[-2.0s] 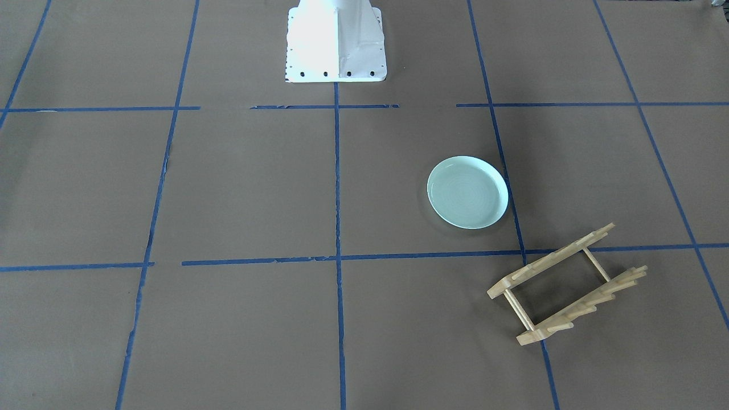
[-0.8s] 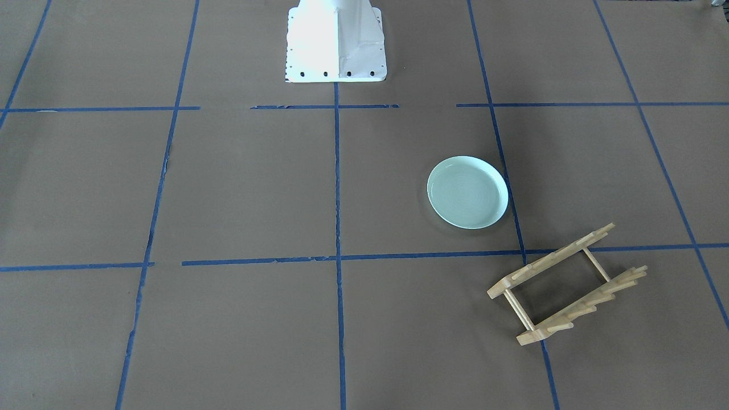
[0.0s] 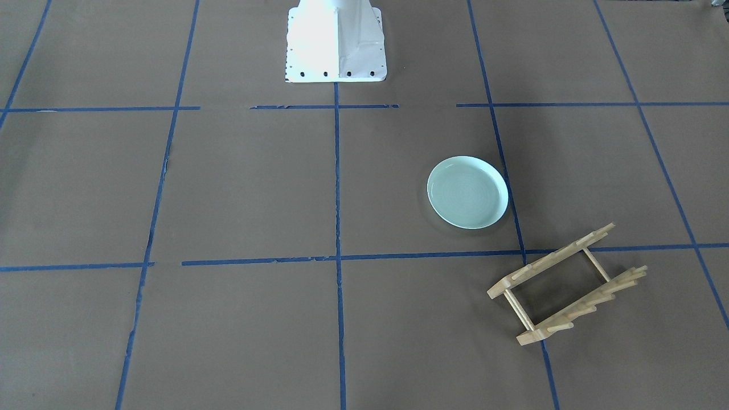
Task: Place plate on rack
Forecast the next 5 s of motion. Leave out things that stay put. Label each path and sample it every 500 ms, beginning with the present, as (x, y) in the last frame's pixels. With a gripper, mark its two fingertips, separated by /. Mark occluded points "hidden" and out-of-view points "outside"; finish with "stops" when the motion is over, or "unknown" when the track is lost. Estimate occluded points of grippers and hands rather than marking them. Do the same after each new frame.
light blue plate: (467, 192) (467, 192) (467, 192) (467, 192) (467, 192) (467, 192) (467, 193) (472, 197) (477, 201) (520, 222) (569, 246)
robot's left gripper: outside outside (639, 162)/(599, 168) (529, 181)/(489, 194) (484, 197)/(445, 208) (468, 206)/(430, 215) (464, 206)/(429, 214) (454, 208)/(432, 213) (442, 208)/(440, 208) (466, 212)/(464, 212) (541, 228)/(539, 228)

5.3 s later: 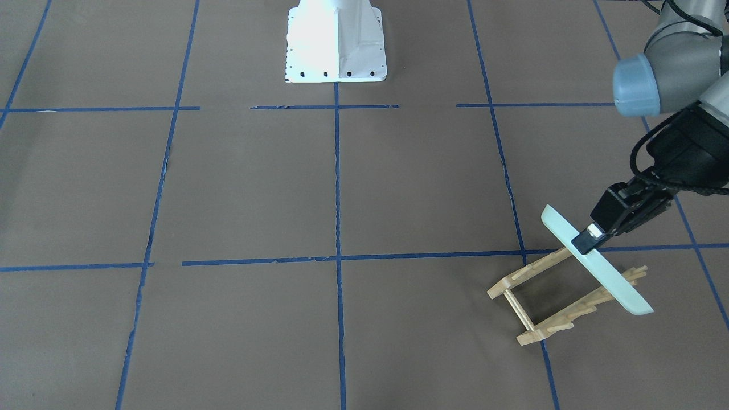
light blue plate: (597, 260) (607, 293) (602, 296) (595, 295) (588, 295) (582, 294) (575, 293) (569, 292) (567, 291) stops
robot's left gripper: (578, 248)/(577, 248) (594, 272)/(593, 272) (597, 268)/(596, 267) (592, 268)/(591, 267) (576, 268)/(575, 268) (561, 271)/(560, 270) (558, 270)/(558, 270) (558, 270)/(558, 270) (558, 271)/(557, 270) (567, 272)/(552, 263) (601, 260)/(578, 245)

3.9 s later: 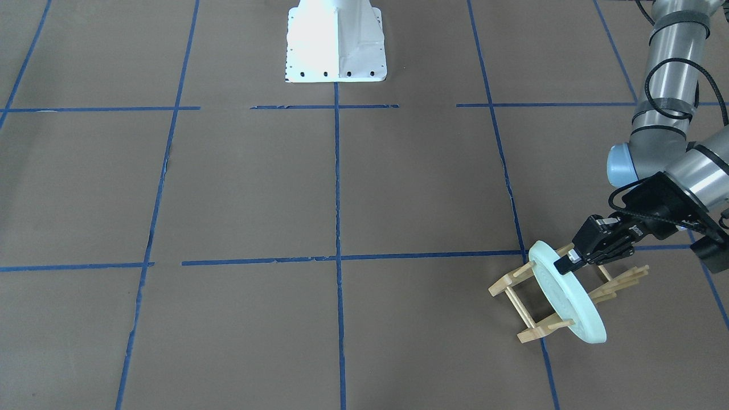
robot's left gripper: (558, 271)/(557, 270) (565, 273)/(552, 265) (595, 261)/(571, 246) (658, 256)/(626, 241) outside/(716, 221) outside outside outside outside stops

